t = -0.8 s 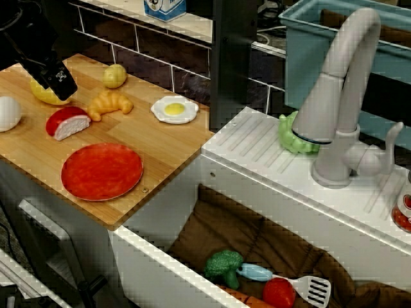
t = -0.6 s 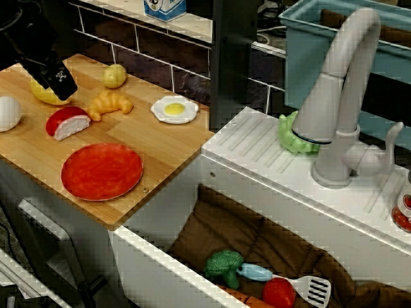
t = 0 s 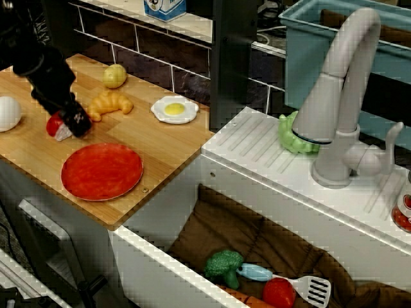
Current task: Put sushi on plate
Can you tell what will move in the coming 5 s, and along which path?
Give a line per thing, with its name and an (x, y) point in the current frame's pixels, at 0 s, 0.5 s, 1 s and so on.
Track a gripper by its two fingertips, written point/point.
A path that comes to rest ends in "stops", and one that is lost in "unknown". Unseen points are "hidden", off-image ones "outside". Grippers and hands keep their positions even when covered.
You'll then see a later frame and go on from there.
red and white toy sushi: (68, 123) (66, 120) (71, 117) (87, 92) (88, 75) (54, 111) (49, 155) (72, 170) (83, 169) (88, 169) (88, 168)
black robot gripper: (84, 133)/(66, 116) (77, 132)/(65, 119) (81, 128)/(69, 116) (95, 103)/(84, 91) (93, 87)/(84, 75) (57, 125)/(49, 112) (53, 171)/(44, 157) (77, 183)/(67, 169) (89, 175)/(77, 162) (93, 172)/(81, 159) (93, 173)/(80, 158)

